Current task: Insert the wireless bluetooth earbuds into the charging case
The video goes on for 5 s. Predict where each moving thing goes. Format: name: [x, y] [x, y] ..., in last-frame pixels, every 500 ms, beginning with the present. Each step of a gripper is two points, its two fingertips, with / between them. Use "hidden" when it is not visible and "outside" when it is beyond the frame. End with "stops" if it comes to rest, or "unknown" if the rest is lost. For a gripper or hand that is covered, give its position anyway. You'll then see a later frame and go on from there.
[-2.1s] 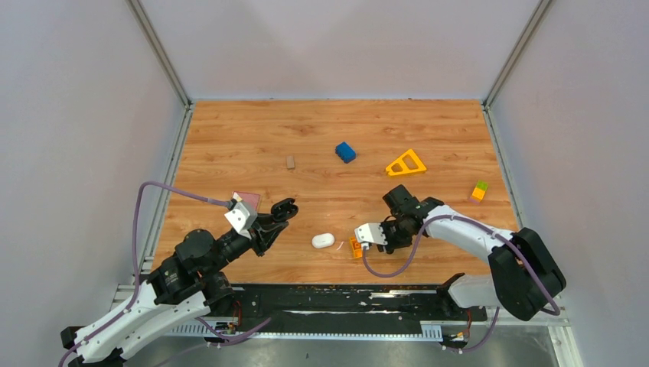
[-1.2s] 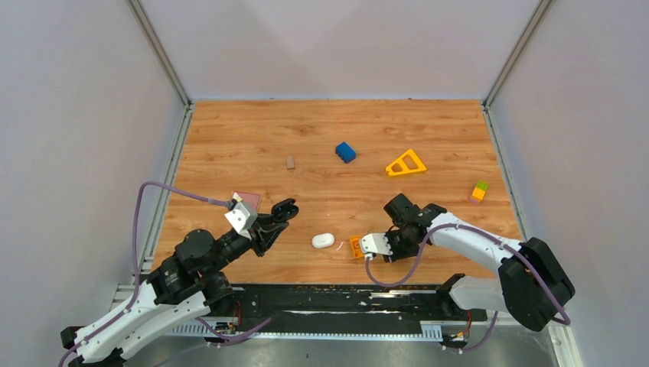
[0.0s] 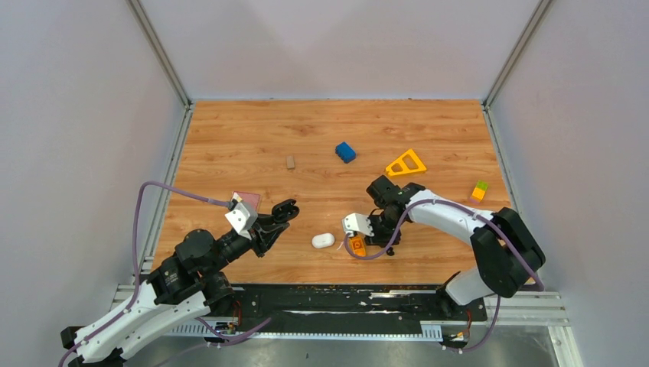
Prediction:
robot's right gripper: [382, 246]/[380, 239] [388, 249]/[386, 241] [396, 244]/[395, 236] [400, 244]/[398, 239] [394, 247]/[391, 241] [394, 250]/[390, 243] [394, 252]/[390, 246] [397, 258]/[395, 253] [398, 257]/[395, 252] [394, 242]/[393, 236] [397, 244]/[397, 239]

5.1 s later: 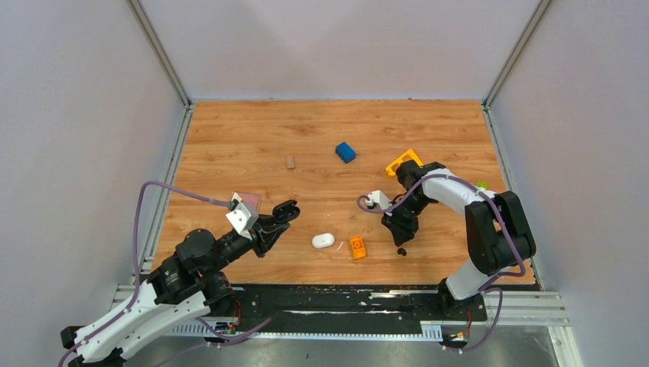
black charging case: [286, 211] [286, 211] [287, 211] [287, 211] [287, 212] [298, 218] [316, 228] [321, 236] stops
robot's left gripper: [285, 217]/[290, 223] [285, 217]/[290, 223] [285, 217]/[290, 223] [285, 217]/[290, 223] [286, 218]/[291, 224] [297, 224]/[301, 230] [311, 233]/[314, 240] [319, 240]/[321, 248] stops
robot's right gripper: [397, 244]/[397, 239] [400, 248]/[400, 244] [400, 251]/[400, 246] [400, 254]/[401, 252] [402, 244]/[402, 243] [391, 227]/[391, 227] [356, 227]/[356, 226] [339, 242]/[339, 241] [335, 239]/[335, 238] [331, 234]/[331, 233] [330, 233]/[330, 232]

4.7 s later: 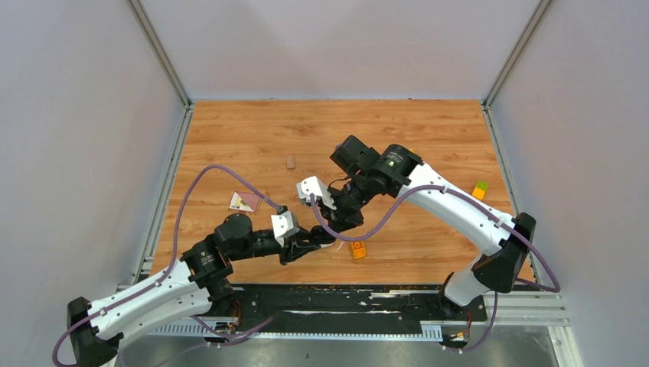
black charging case: [322, 235] [321, 234] [322, 234] [322, 234] [323, 234] [323, 227] [329, 233] [335, 239] stops
robot's left gripper: [319, 238]/[321, 246] [318, 238]/[320, 245] [318, 238]/[320, 245] [319, 238]/[320, 245] [319, 239]/[321, 246] [318, 230]/[321, 237] [323, 233]/[326, 240] [330, 242]/[332, 249] stops
robot's right gripper: [331, 234]/[330, 233] [330, 234]/[330, 233] [331, 239]/[329, 235] [343, 238]/[340, 231] [342, 242]/[334, 213] [348, 256]/[336, 224] [358, 235]/[355, 202] [353, 247]/[346, 218] [348, 248]/[342, 221] [343, 244]/[338, 220] [344, 243]/[337, 220]

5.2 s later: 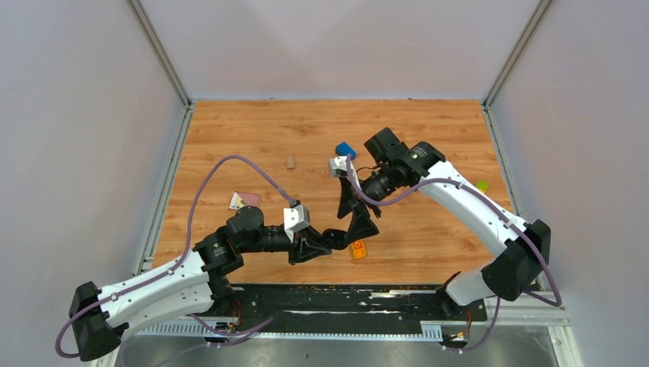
robot's right gripper: [346, 241]/[338, 218] [350, 225]/[347, 212] [339, 231]/[337, 223] [336, 229]/[334, 223] [334, 232]/[332, 226] [332, 231]/[331, 226] stops

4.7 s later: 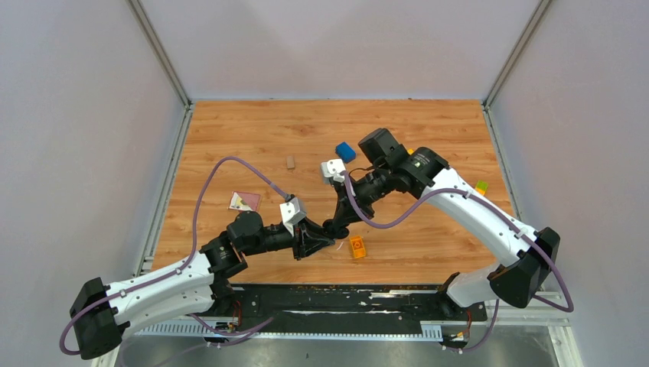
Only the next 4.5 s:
black charging case: [336, 229] [335, 230] [335, 230] [334, 230] [334, 229] [334, 231] [333, 226] [349, 219] stops
robot's left gripper: [332, 234]/[334, 241] [332, 234]/[334, 241] [331, 235]/[334, 241] [331, 234]/[333, 240] [331, 234]/[333, 240] [330, 233]/[333, 240] [329, 229]/[332, 235] [348, 222]/[353, 224] [353, 220]/[362, 220] [309, 205]/[324, 208]
robot's right gripper: [333, 225]/[333, 224] [333, 226]/[333, 225] [330, 226]/[330, 225] [329, 225]/[329, 224] [328, 227]/[328, 226] [338, 229]/[330, 205] [344, 235]/[339, 206] [383, 201]/[400, 177] [389, 199]/[410, 177] [399, 200]/[424, 183]

